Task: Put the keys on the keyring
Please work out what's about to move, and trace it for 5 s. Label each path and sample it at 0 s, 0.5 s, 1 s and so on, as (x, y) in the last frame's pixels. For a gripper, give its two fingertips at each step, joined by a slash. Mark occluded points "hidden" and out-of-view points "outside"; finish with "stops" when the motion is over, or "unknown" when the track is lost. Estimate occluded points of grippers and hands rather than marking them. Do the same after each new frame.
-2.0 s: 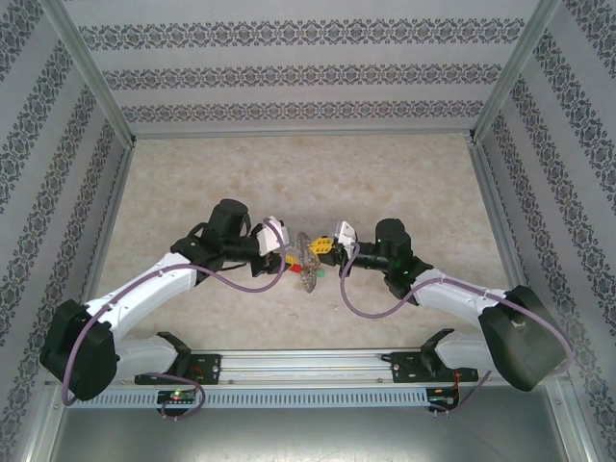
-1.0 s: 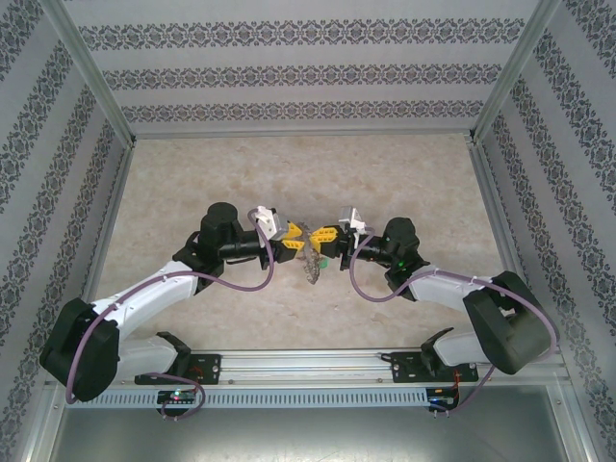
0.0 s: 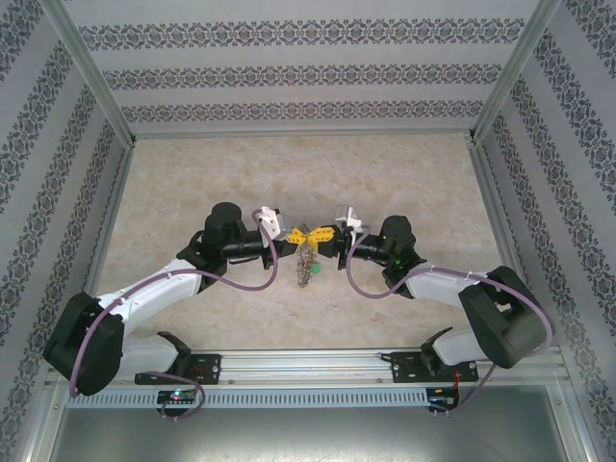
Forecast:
large metal keyring: (306, 254) (300, 256) (295, 268) (304, 268) (306, 266) (307, 266) (309, 266) (308, 267) (308, 266) (307, 264) (306, 257)
key with red tag: (304, 265) (299, 265) (293, 268) (301, 269) (301, 269) (303, 268) (309, 266) (314, 269) (316, 270) (309, 272) (306, 265)
key with green tag: (315, 267) (309, 268) (310, 277) (318, 276) (319, 273) (319, 274) (316, 281) (311, 284) (313, 282) (318, 275) (317, 267)
robot's left gripper: (305, 239)/(306, 240) (298, 242)/(299, 242) (293, 258)/(293, 258) (299, 259)/(299, 259) (302, 256)/(302, 256) (303, 249)/(304, 258) (301, 247)/(302, 258) (302, 249)/(304, 261) (305, 251)/(306, 261) (305, 247)/(307, 259) (285, 242)/(289, 255)
robot's right gripper: (308, 238)/(308, 238) (313, 244)/(316, 234) (306, 257)/(308, 247) (306, 257)/(308, 248) (309, 252)/(309, 251) (310, 252)/(310, 251) (312, 255)/(312, 254) (313, 255)/(313, 255) (312, 254)/(312, 254) (311, 250)/(311, 250) (309, 244)/(310, 244)

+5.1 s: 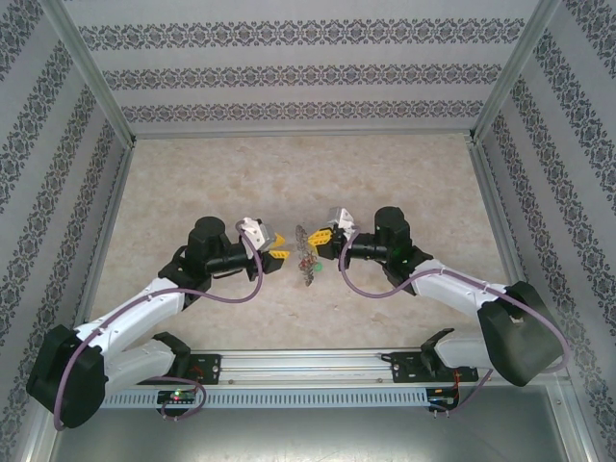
large metal keyring: (306, 255) (305, 248) (303, 249) (305, 257) (308, 264) (307, 268) (307, 266) (308, 263) stops
key with red tag: (306, 264) (305, 258) (302, 262) (303, 270) (305, 277) (300, 284) (301, 280) (301, 277) (300, 273) (296, 268) (296, 273)
key with green tag: (317, 266) (313, 259) (309, 264) (310, 274) (313, 280) (313, 283) (315, 280) (318, 274) (320, 267) stops
robot's left gripper: (285, 242)/(290, 253) (288, 236)/(292, 246) (289, 225)/(294, 238) (293, 238)/(296, 251) (300, 242)/(302, 256) (304, 251)/(305, 260) (305, 253)/(305, 253) (304, 249)/(304, 250) stops
robot's right gripper: (308, 242)/(309, 241) (306, 230)/(306, 230) (306, 235)/(306, 234) (308, 245)/(308, 244) (310, 252)/(311, 252) (310, 253)/(310, 253) (310, 254)/(311, 249) (361, 210)/(371, 206) (391, 243)/(402, 249) (395, 264)/(407, 273) (392, 263)/(404, 269)

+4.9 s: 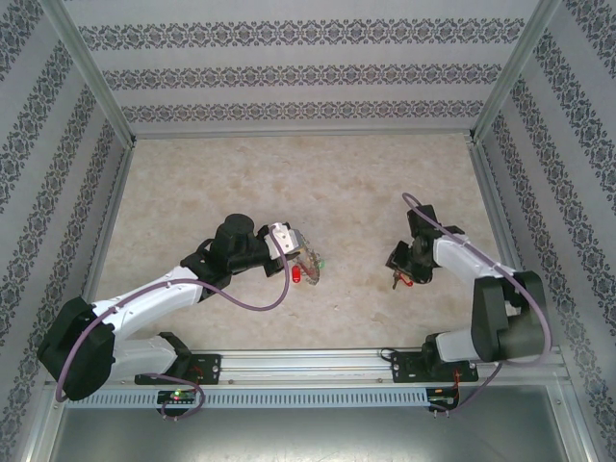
key with red-framed label tag: (402, 279) (402, 280) (401, 280) (401, 280) (399, 281) (398, 281) (398, 282) (398, 283) (398, 284) (397, 282) (370, 251)
robot's right gripper: (393, 267)/(404, 274) (393, 263)/(401, 267) (394, 266)/(400, 269) (392, 267)/(400, 270) (394, 269)/(399, 272) (392, 268)/(397, 271) (391, 272)/(395, 274) (393, 274)/(397, 275) (394, 274)/(398, 275) (396, 274)/(397, 274) (374, 244)/(374, 244)

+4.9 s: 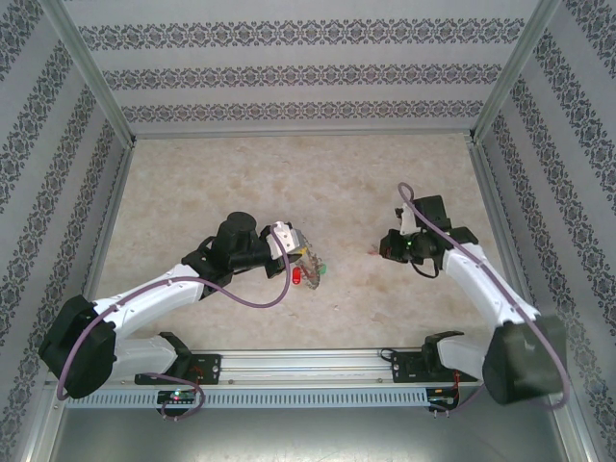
key with red-framed label tag: (377, 251) (343, 249) (328, 245) (321, 245) (318, 244) (317, 243) (317, 242) (318, 244) (320, 248) stops
robot's right gripper: (381, 250)/(382, 250) (349, 241)/(349, 241) (329, 237)/(330, 237) (322, 239)/(322, 239) (318, 237)/(318, 237) (317, 238)/(317, 238) (317, 236)/(318, 236) (318, 239)/(318, 239) (321, 238)/(322, 238) stops

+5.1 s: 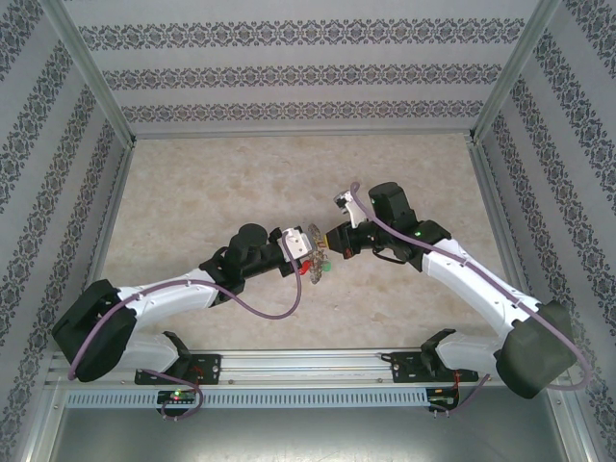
large metal keyring: (316, 254) (318, 253) (322, 251) (327, 247) (328, 250) (329, 253) (329, 255) (330, 256) (331, 254) (330, 256) (326, 257)
key with red tag: (305, 267) (306, 267) (308, 264) (311, 260) (315, 259) stops
key with red-framed label tag: (321, 249) (325, 250) (329, 245) (333, 238) (334, 243) (336, 248) (335, 250) (334, 251) (335, 250) (332, 249) (330, 252)
key with green tag: (325, 266) (329, 263) (335, 256) (341, 248) (341, 257) (341, 265) (340, 267) (337, 268) (341, 265) (335, 267) (330, 271)
robot's left gripper: (315, 241)/(315, 241) (317, 240)/(317, 240) (322, 235)/(322, 236) (326, 229)/(326, 229) (328, 233)/(328, 233) (330, 239)/(331, 240) (330, 240)/(330, 241) (330, 242)/(330, 242) (325, 232)/(329, 243) (309, 230)/(316, 243) (311, 219)/(322, 224)
robot's right gripper: (323, 240)/(323, 240) (313, 240)/(314, 240) (313, 235)/(317, 234) (324, 223)/(329, 221) (346, 229)/(348, 224) (335, 240)/(336, 233) (335, 244)/(335, 238) (335, 241)/(335, 240) stops

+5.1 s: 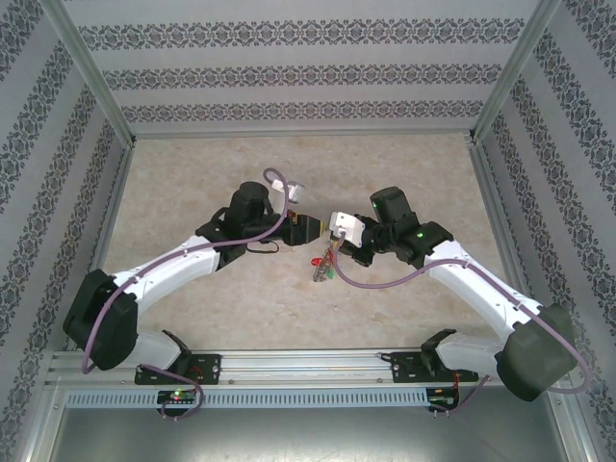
key with red tag: (319, 261) (319, 261) (319, 261) (319, 261) (321, 262) (325, 263) (330, 265) stops
robot's left gripper: (314, 223)/(324, 226) (319, 235)/(326, 237) (321, 240)/(328, 241) (324, 243)/(327, 243) (322, 245)/(322, 245) (323, 242)/(324, 242) (315, 240)/(319, 239) (311, 241)/(316, 246) (317, 235)/(318, 247) stops

